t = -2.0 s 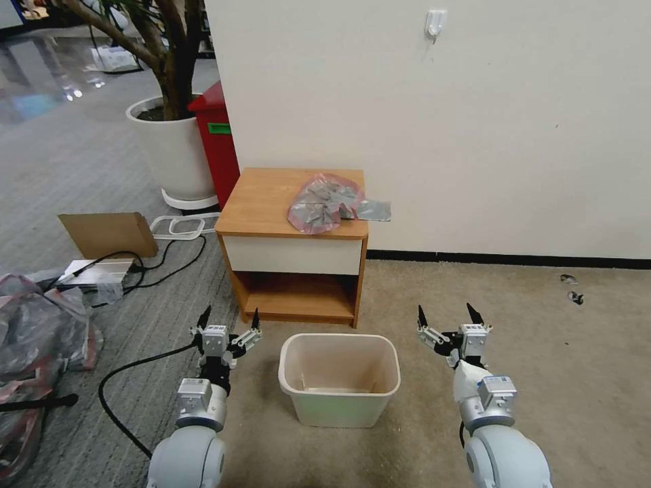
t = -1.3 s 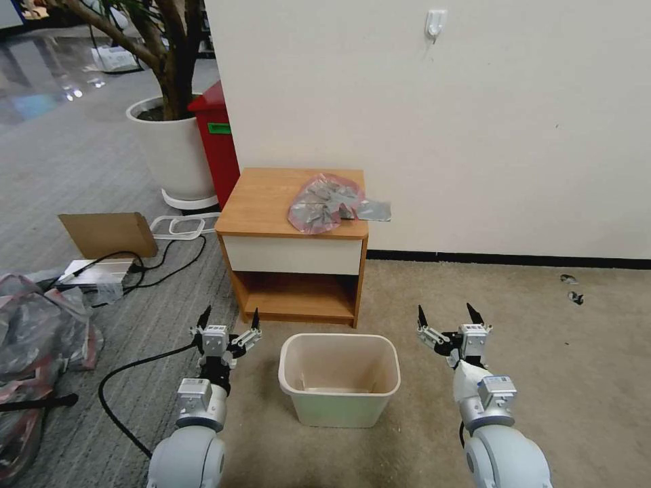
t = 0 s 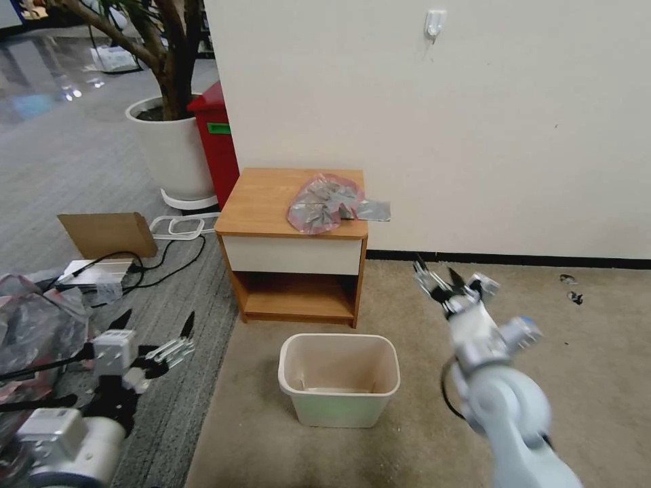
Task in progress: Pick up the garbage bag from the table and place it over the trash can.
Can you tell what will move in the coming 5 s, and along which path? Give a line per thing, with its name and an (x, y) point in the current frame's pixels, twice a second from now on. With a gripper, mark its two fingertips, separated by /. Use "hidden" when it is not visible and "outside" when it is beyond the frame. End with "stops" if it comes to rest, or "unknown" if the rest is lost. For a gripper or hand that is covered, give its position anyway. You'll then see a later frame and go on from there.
gray garbage bag with red trim: (332, 204) (332, 204) (331, 205) (330, 207) (330, 208) (315, 271) (300, 333) (299, 362) (304, 364) stops
robot's left gripper: (130, 316)/(192, 317) (108, 322)/(173, 321) (106, 326)/(171, 324) (113, 327)/(177, 326) (121, 329)/(184, 328) (125, 327)/(187, 327) (130, 324)/(191, 325) (136, 321)/(197, 323) (158, 315)/(216, 321) (207, 308)/(259, 326) (260, 328)/(304, 350)
robot's right gripper: (445, 268)/(414, 252) (392, 231)/(383, 203) (382, 224)/(377, 198) (380, 212)/(378, 201) (380, 210)/(380, 209) (353, 251)/(353, 251) (329, 314)/(329, 314) (356, 340)/(356, 339) (380, 353)/(364, 342) (405, 354)/(371, 331) (425, 353)/(388, 330)

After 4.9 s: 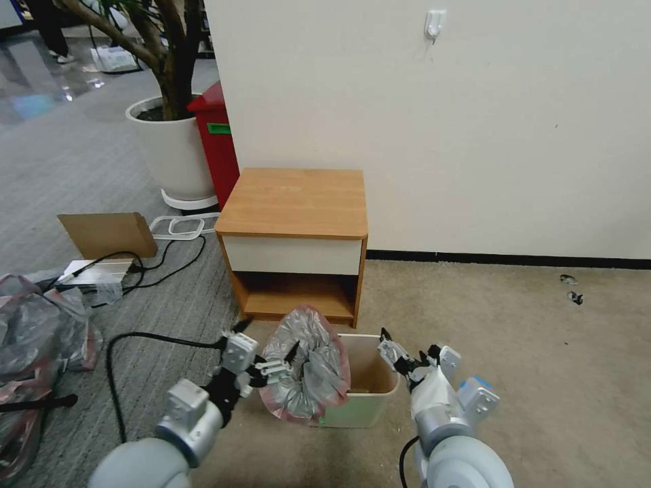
gray garbage bag with red trim: (307, 366) (307, 366) (308, 365) (309, 365) (309, 366) (312, 367) (311, 367) (313, 365) (309, 356) (307, 347) (309, 344)
pale green trash can: (339, 379) (339, 379) (339, 379) (339, 379) (339, 379) (339, 379) (339, 379) (344, 376) (343, 363) (344, 352) (343, 346)
robot's left gripper: (254, 320)/(299, 344) (274, 342)/(313, 357) (264, 348)/(290, 356) (289, 347)/(310, 355) (280, 347)/(301, 353) (278, 353)/(298, 358) (281, 354)/(297, 356) (292, 353)/(296, 354) (285, 336)/(289, 337) (289, 327)/(292, 328) (288, 325)/(292, 325)
robot's right gripper: (420, 353)/(383, 330) (430, 353)/(392, 331) (438, 334)/(400, 313) (442, 336)/(404, 315) (442, 340)/(404, 319) (443, 342)/(404, 321) (444, 344)/(406, 323) (433, 333)/(393, 319) (368, 341)/(329, 346) (343, 344)/(317, 339) (331, 336)/(327, 335)

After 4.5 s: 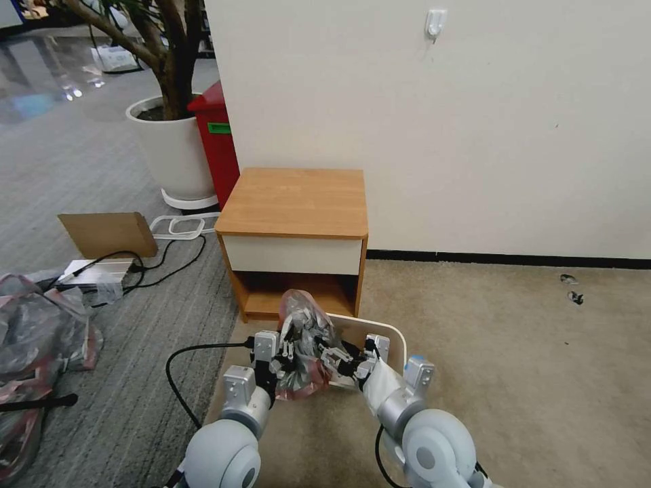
gray garbage bag with red trim: (307, 347) (309, 344) (318, 343) (328, 340) (326, 334) (316, 325) (311, 320) (310, 318) (310, 316) (320, 306) (322, 307)
pale green trash can: (344, 352) (343, 346) (345, 354) (354, 356) (350, 349) (339, 338) (335, 333) (334, 331) (333, 332) (329, 329) (321, 322)
robot's left gripper: (289, 327)/(292, 328) (288, 325)/(292, 325) (291, 331)/(294, 332) (301, 334)/(304, 334) (294, 329)/(297, 328) (282, 320)/(285, 320) (281, 315)/(284, 315) (280, 313)/(283, 313) (280, 318)/(284, 317) (277, 320)/(280, 319) (266, 311)/(268, 311)
robot's right gripper: (343, 344)/(317, 339) (331, 336)/(327, 335) (342, 297)/(342, 297) (364, 279)/(364, 279) (376, 278)/(362, 278) (366, 317)/(332, 314) (351, 332)/(317, 322) (329, 328)/(313, 322) (330, 316)/(330, 316) (366, 292)/(365, 292) (383, 305)/(382, 305)

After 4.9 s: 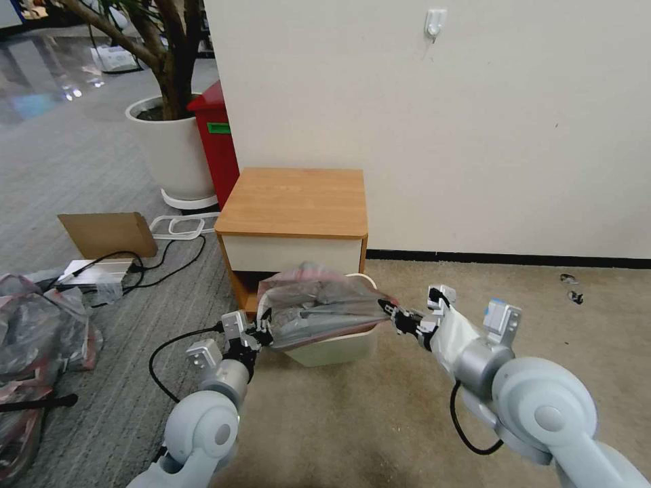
gray garbage bag with red trim: (322, 308) (320, 301) (325, 308) (327, 313) (332, 320) (343, 327) (336, 324) (338, 324) (344, 324) (355, 328) (356, 325)
pale green trash can: (320, 321) (324, 324) (325, 324) (328, 326) (335, 333) (342, 340) (337, 332) (338, 333) (341, 337) (347, 334) (347, 329)
robot's left gripper: (266, 312)/(269, 311) (270, 313)/(273, 312) (269, 313)/(273, 312) (273, 314)/(276, 313) (278, 319)/(281, 318) (288, 328)/(291, 328) (278, 317)/(281, 317) (279, 317)/(282, 317) (284, 323)/(288, 322) (293, 317)/(296, 316) (291, 315)/(293, 314)
robot's right gripper: (382, 302)/(382, 302) (397, 289)/(378, 292) (389, 259)/(348, 280) (365, 260)/(337, 280) (340, 267)/(334, 272) (370, 256)/(370, 256) (354, 279)/(334, 295) (350, 278)/(337, 290) (358, 270)/(358, 270) (399, 288)/(399, 288) (412, 278)/(409, 279)

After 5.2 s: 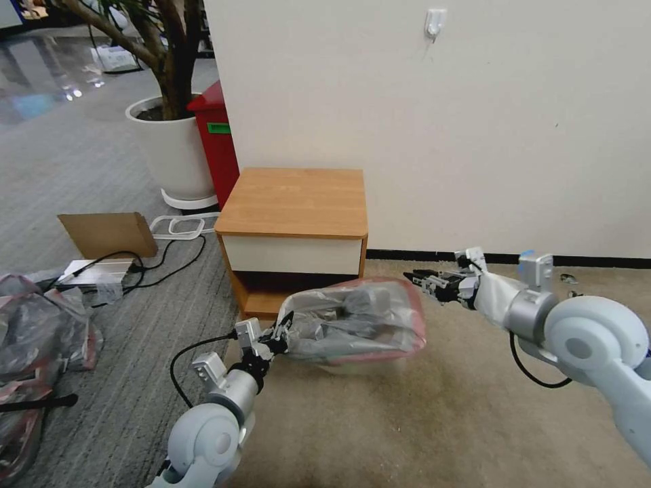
gray garbage bag with red trim: (353, 321) (341, 309) (339, 307) (338, 304) (338, 303) (340, 302) (336, 300) (335, 300) (332, 307) (327, 318) (325, 324)
pale green trash can: (345, 326) (334, 317) (334, 313) (334, 310) (334, 307) (335, 306) (333, 305) (334, 304) (332, 310) (327, 320) (325, 326)
robot's left gripper: (289, 315)/(292, 314) (278, 307)/(281, 306) (277, 303)/(279, 302) (278, 301)/(281, 300) (279, 299)/(282, 299) (280, 298)/(283, 297) (281, 295)/(283, 294) (281, 295)/(283, 293) (274, 292)/(277, 291) (263, 301)/(266, 300) (276, 301)/(279, 301)
robot's right gripper: (416, 270)/(406, 273) (419, 286)/(398, 267) (409, 290)/(393, 261) (392, 279)/(385, 265) (389, 274)/(389, 273) (406, 281)/(406, 281) (404, 289)/(403, 289) (403, 289)/(403, 289) (414, 299)/(405, 295) (432, 270)/(403, 264) (308, 286)/(295, 302)

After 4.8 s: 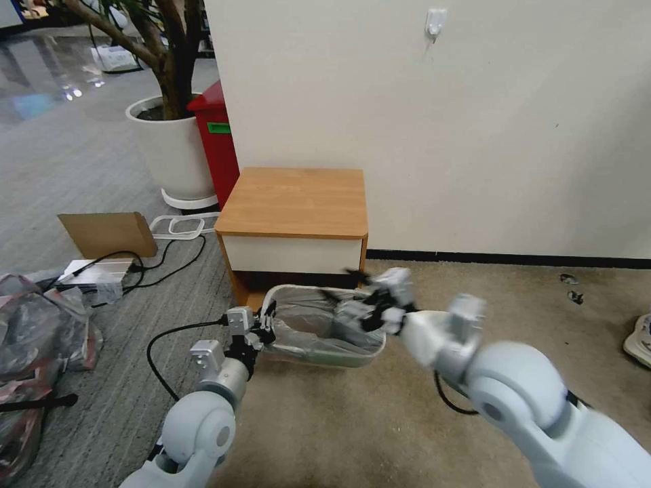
gray garbage bag with red trim: (323, 324) (327, 323) (331, 321) (337, 318) (347, 322) (358, 327) (364, 330) (361, 331) (350, 328) (342, 322) (361, 348)
pale green trash can: (323, 326) (326, 325) (330, 322) (336, 319) (346, 323) (355, 328) (361, 330) (358, 331) (348, 328) (341, 324) (354, 356)
robot's left gripper: (272, 304)/(275, 304) (278, 296)/(281, 296) (283, 289)/(286, 290) (290, 278)/(293, 279) (299, 277)/(302, 278) (308, 278)/(312, 279) (314, 279)/(317, 280) (311, 282)/(314, 283) (300, 285)/(303, 286) (284, 300)/(288, 300) (295, 337)/(298, 336)
robot's right gripper: (343, 272)/(319, 291) (304, 304)/(302, 307) (310, 308)/(310, 308) (314, 307)/(313, 307) (320, 304)/(319, 304) (322, 305)/(322, 305) (326, 307)/(326, 307) (322, 306)/(322, 307) (323, 313)/(322, 313) (333, 296)/(333, 296) (423, 247)/(411, 250)

